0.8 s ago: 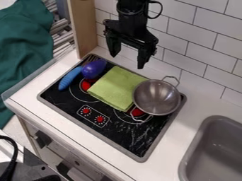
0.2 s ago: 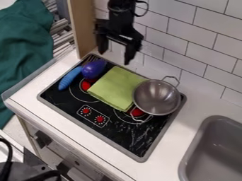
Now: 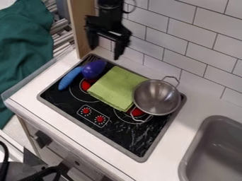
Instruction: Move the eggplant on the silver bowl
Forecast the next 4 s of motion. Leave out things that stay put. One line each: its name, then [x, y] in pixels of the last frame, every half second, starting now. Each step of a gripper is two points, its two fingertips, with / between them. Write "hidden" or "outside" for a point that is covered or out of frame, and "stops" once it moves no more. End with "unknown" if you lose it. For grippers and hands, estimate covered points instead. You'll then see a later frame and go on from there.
purple eggplant: [94, 69] [95, 69] [97, 70] [98, 66] [106, 55] [126, 58] [138, 72] [148, 87] [158, 102]
green cloth: [118, 88] [118, 88] [119, 87] [118, 86] [118, 84] stops
robot gripper: [93, 50]/[116, 60] [88, 63]/[110, 72] [87, 71]/[106, 79] [88, 68]/[107, 75] [98, 58]/[116, 65] [116, 61]/[136, 68] [127, 70]/[149, 78] [136, 79]/[159, 88] [144, 87]/[169, 98]

